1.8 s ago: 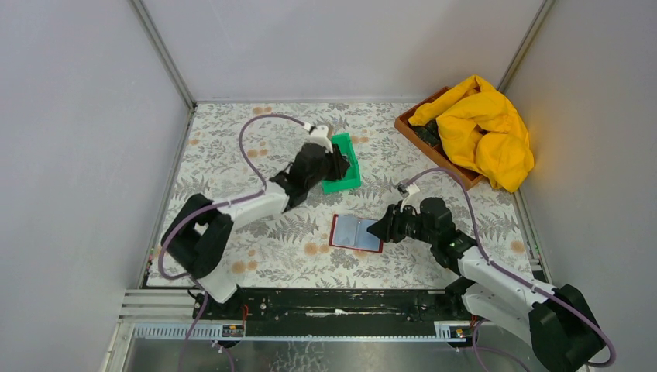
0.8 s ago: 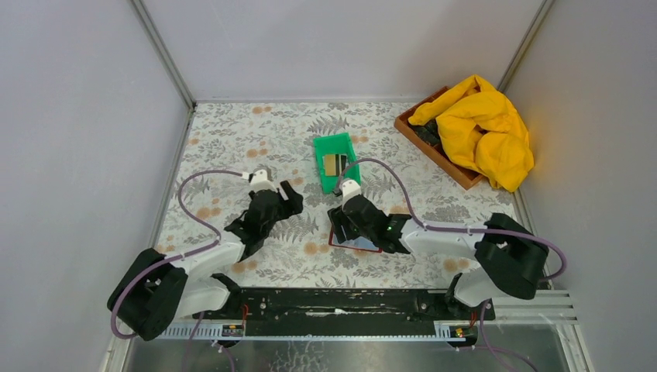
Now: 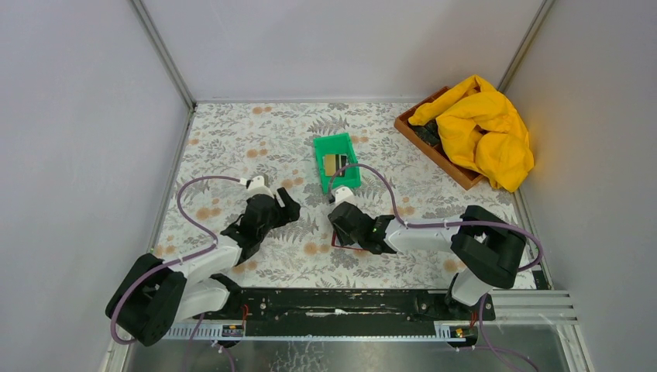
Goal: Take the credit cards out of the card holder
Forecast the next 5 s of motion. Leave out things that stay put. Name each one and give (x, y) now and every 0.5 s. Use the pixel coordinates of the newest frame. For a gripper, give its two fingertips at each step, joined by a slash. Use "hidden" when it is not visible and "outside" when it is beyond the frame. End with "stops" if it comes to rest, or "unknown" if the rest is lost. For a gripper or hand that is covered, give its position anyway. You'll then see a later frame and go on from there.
robot's left gripper: (280, 210)/(299, 205) (282, 212)/(301, 207) (313, 216)/(326, 217) (344, 230)/(348, 230) (347, 230)/(350, 231) (348, 230)/(352, 231) (361, 228)/(366, 229) (356, 221)/(364, 223) (331, 238)/(331, 238) stops
robot's right gripper: (340, 233)/(349, 227) (346, 230)/(347, 229) (349, 226)/(349, 226) (351, 229)/(353, 228) (359, 225)/(367, 222) (365, 226)/(370, 225) (375, 222)/(380, 221) (365, 225)/(378, 221) (351, 232)/(357, 230) stops

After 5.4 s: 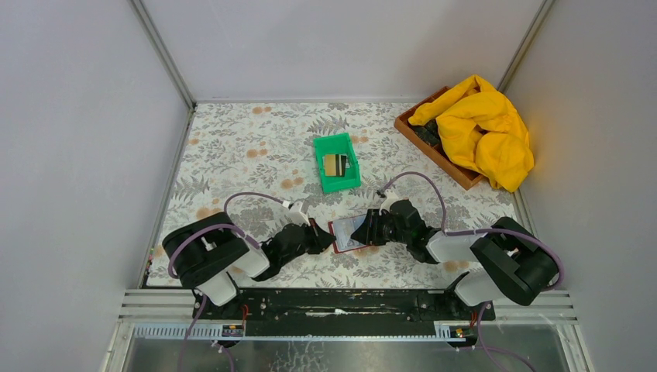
silver credit card: (344, 235) (345, 234) (347, 231) (349, 230) (350, 229) (352, 228) (357, 224) (362, 219) (366, 214) (367, 202) (349, 162)
robot's right gripper: (352, 235)/(358, 235) (351, 234)/(357, 234) (350, 231)/(356, 230) (345, 228)/(350, 229) (344, 233)/(348, 234) (352, 228)/(356, 229) (359, 226)/(363, 227) (367, 227)/(369, 227) (375, 225)/(375, 225) (374, 205)/(374, 205) (352, 149)/(352, 149)

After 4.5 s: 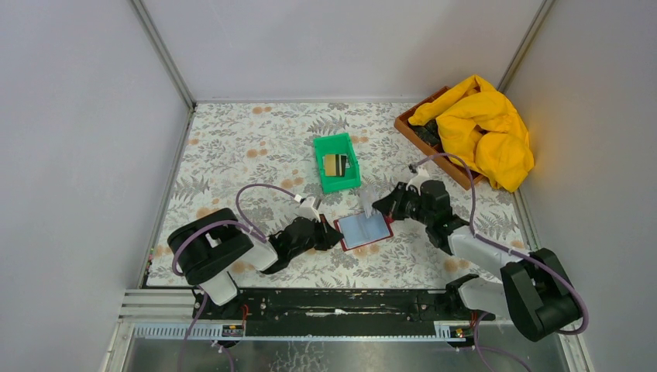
silver credit card: (368, 202) (349, 162) (334, 146) (328, 151) (329, 160) stops
robot's right gripper: (374, 204)/(374, 204) (351, 148)/(351, 148) (334, 150)/(334, 150) (329, 156)/(329, 156) (331, 157)/(338, 157) (338, 159)/(339, 159) (347, 160)/(347, 160) (349, 160)/(349, 160) (341, 162)/(341, 162) (341, 164)/(341, 164) (347, 149)/(351, 149)

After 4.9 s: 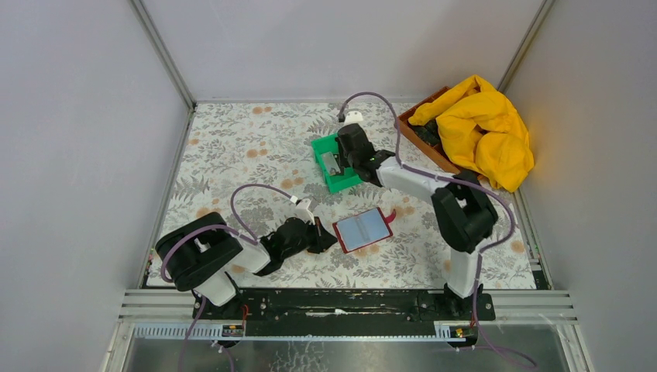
red card holder: (362, 230) (366, 229) (369, 228) (371, 226) stops
robot's left gripper: (337, 238)/(337, 238) (335, 237)/(337, 237) (346, 233)/(346, 233) (340, 231)/(340, 231) (337, 234)/(337, 234) (337, 234)/(337, 234) (337, 234)/(337, 234) (337, 234)/(337, 234) (340, 234)/(340, 234) (343, 233)/(343, 233) (350, 228)/(350, 228)
robot's right gripper: (345, 153)/(345, 153) (370, 183)/(382, 180) (367, 215)/(378, 211) (359, 231)/(374, 224) (353, 236)/(363, 230) (358, 233)/(359, 232) (360, 230)/(360, 230) (367, 220)/(367, 220) (381, 217)/(381, 217) (387, 219)/(398, 218) (372, 219)/(374, 219)

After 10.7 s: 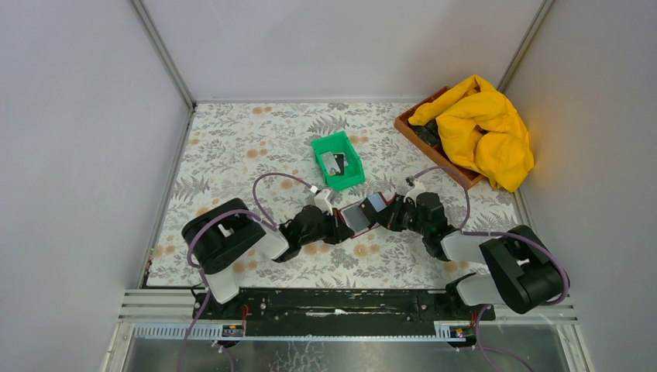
black credit card: (371, 211) (374, 206) (355, 167) (340, 158) (334, 159) (336, 164) stops
robot's left gripper: (353, 231)/(353, 231) (350, 232)/(350, 232) (346, 234)/(346, 234) (341, 236)/(341, 236) (339, 237)/(339, 237) (338, 236)/(338, 236) (340, 237)/(340, 237) (344, 231)/(347, 232) (339, 228)/(350, 230) (336, 228)/(347, 230) (338, 224)/(348, 225)
robot's right gripper: (373, 216)/(373, 216) (378, 210)/(378, 210) (360, 171)/(360, 171) (343, 161)/(343, 161) (336, 162)/(336, 162) (336, 164)/(343, 164) (358, 172)/(361, 171) (386, 197)/(392, 197) (390, 209)/(393, 209) (385, 222)/(387, 222) (388, 223)/(389, 223)

